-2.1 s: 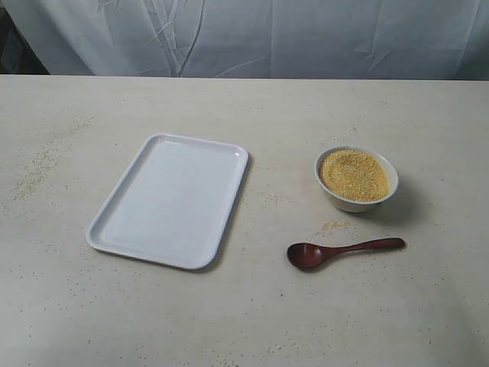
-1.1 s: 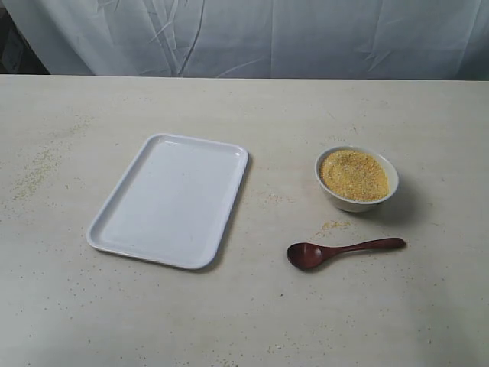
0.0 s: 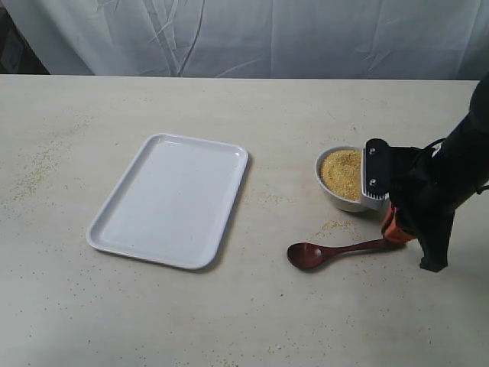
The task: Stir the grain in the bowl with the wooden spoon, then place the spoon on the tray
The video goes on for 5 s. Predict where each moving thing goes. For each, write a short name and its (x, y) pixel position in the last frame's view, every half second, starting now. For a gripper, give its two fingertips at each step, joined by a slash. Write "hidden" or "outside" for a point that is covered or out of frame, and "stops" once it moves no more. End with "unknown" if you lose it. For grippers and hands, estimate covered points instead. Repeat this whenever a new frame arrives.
dark red wooden spoon: (338, 251) (338, 251) (338, 251) (351, 194) (374, 171) (374, 171) (374, 171) (374, 171) (375, 172) (375, 175) (375, 179)
robot's right gripper: (388, 237)/(387, 231) (384, 246)/(381, 224) (383, 254)/(380, 237) (404, 203)/(402, 190) (423, 185)/(424, 174) (432, 105)/(450, 92) outside outside (437, 152)/(435, 186) (412, 158)/(412, 191) (416, 168)/(415, 173)

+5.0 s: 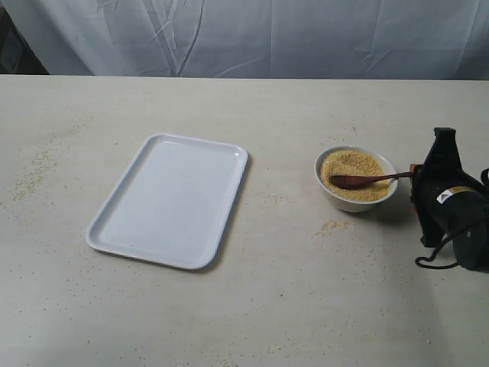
dark red wooden spoon: (375, 179) (397, 86) (363, 141) (368, 117) (352, 134) (350, 120) (349, 139) (370, 122) (349, 114) (354, 140) (371, 114)
robot's right gripper: (416, 168)/(415, 173) (411, 41)/(416, 43) (352, 110)/(357, 109) (361, 80)/(366, 79) (342, 102)/(347, 100) (335, 83)/(340, 82) (344, 95)/(349, 94) (360, 101)/(366, 100) (344, 78)/(350, 78) (350, 105)/(355, 105) (368, 88)/(374, 87)

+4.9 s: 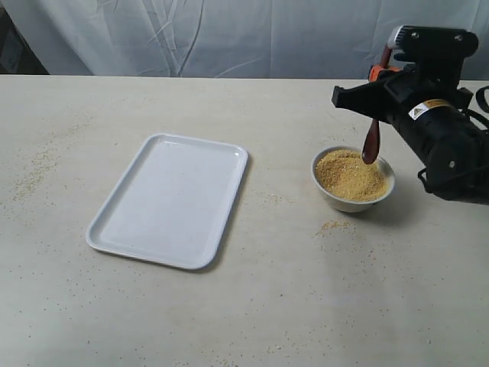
dark red wooden spoon: (376, 111) (352, 126) (361, 142) (292, 161) (222, 180) (169, 193) (179, 184) stops
robot's right gripper: (372, 72)/(379, 72) (345, 89)/(351, 88) (350, 111)/(356, 110) (344, 73)/(350, 71) (206, 30)/(211, 32) (140, 154)/(157, 161) (153, 129)/(184, 131) (155, 128)/(185, 129) (152, 85)/(152, 85) outside (428, 126)/(428, 126)

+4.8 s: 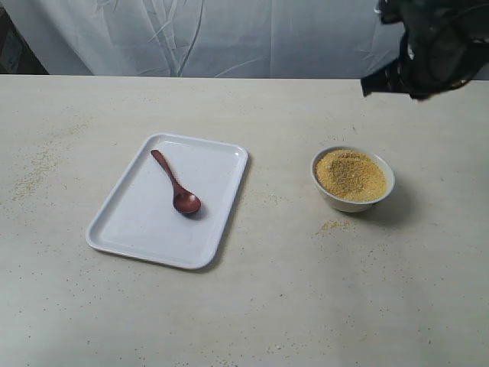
robot's right gripper: (421, 94)/(421, 94) (476, 152)/(476, 152) outside outside outside outside outside outside stops

